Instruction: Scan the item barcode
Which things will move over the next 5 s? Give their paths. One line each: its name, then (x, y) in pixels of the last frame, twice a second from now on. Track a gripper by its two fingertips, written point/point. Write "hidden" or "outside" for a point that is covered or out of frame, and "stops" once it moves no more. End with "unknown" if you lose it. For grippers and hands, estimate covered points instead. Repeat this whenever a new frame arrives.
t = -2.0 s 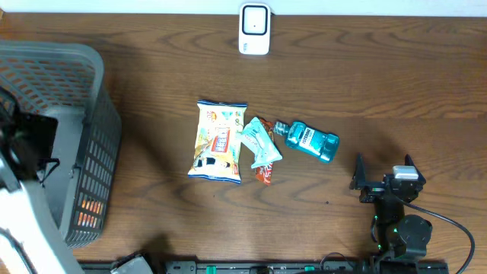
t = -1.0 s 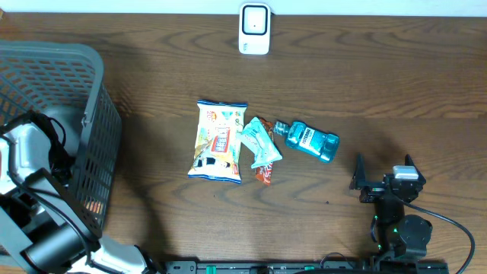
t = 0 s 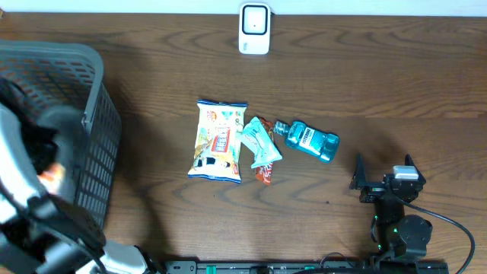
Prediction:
small orange box: (50, 177) (78, 125) hidden (296, 165) stops
left gripper: (56, 162)/(39, 177) (75, 116)/(68, 137) (237, 116)/(227, 131) (302, 152)/(282, 150) (261, 130)/(231, 123) (184, 66)/(138, 61) (106, 2)/(46, 0) (41, 79)/(17, 90) (2, 126)/(0, 145) outside outside
right gripper: (359, 154)/(408, 155) (359, 154)/(408, 155) (359, 154)/(408, 155) (359, 154)/(408, 155) (359, 154)/(408, 155) (359, 154)/(408, 155) (359, 154)/(408, 155) (359, 154)/(408, 155) (359, 154)/(408, 155) (360, 154)/(409, 155) (357, 152)/(396, 156)

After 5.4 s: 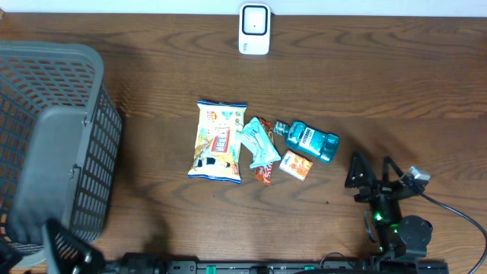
left gripper: (50, 222)/(0, 237) (106, 186)/(46, 199) (138, 204)/(81, 213) stops
right gripper: (355, 151)/(387, 158) (343, 156)/(370, 157) (341, 157)/(367, 157) (339, 158)/(366, 157) (335, 158)/(361, 152) (331, 144)/(339, 134) (313, 139)/(319, 126) (305, 138)/(311, 125) (304, 138)/(310, 125) (296, 138)/(301, 125) (288, 161)/(293, 140)

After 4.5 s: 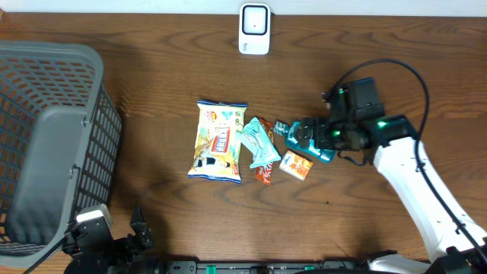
small orange box: (296, 165) (296, 165) (295, 165) (294, 165) (287, 150) (278, 130) (269, 111) (272, 113) (276, 114) (273, 107) (250, 60)
right gripper: (295, 139)/(300, 125) (288, 162)/(292, 142) (289, 164)/(295, 147) (290, 166)/(297, 152) (286, 152)/(294, 140) (282, 133)/(291, 124) (278, 115)/(287, 108) (280, 117)/(288, 111) (283, 120)/(289, 114) (279, 113)/(284, 108) (256, 69)/(259, 64)

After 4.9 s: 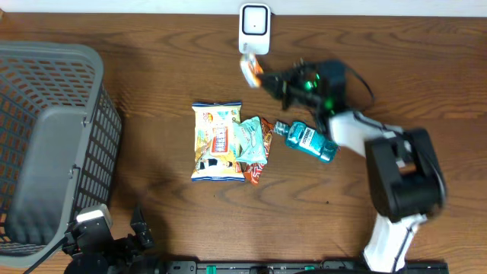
small orange box: (252, 70) (243, 22) (246, 23) (317, 31) hidden hidden hidden hidden hidden hidden hidden
right gripper: (257, 78)/(262, 74) (249, 33)/(249, 27) (253, 35)/(253, 28) (324, 41)/(323, 31) (423, 79)/(427, 62) outside outside outside (290, 156)/(306, 132) (299, 151)/(315, 131) (300, 145)/(316, 130)

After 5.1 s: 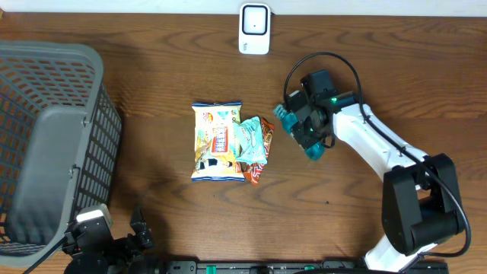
blue mouthwash bottle: (300, 133) (290, 140) (290, 140) (290, 140) (290, 140) (290, 140) (292, 136) (289, 129) (281, 124) (274, 102) (256, 51)
right gripper: (298, 143)/(312, 130) (288, 146)/(300, 134) (285, 141)/(296, 129) (281, 133)/(292, 123) (280, 153)/(296, 135) (286, 165)/(305, 145) (296, 159)/(310, 145) (293, 154)/(308, 140) (287, 149)/(306, 132) (281, 126)/(299, 109) (261, 73)/(279, 58)

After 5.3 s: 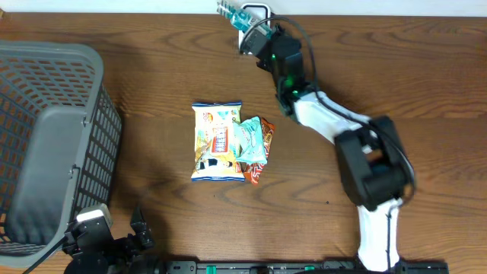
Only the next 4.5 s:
blue mouthwash bottle: (246, 21) (252, 13) (327, 12) hidden hidden hidden hidden hidden hidden hidden
right gripper: (250, 40)/(267, 27) (260, 33)/(276, 16) (328, 26)/(343, 12) (435, 78)/(446, 63) (475, 117)/(485, 103) (465, 71)/(469, 52) (380, 49)/(371, 23) (304, 80)/(291, 56) (289, 107)/(281, 86) (275, 118)/(270, 97)

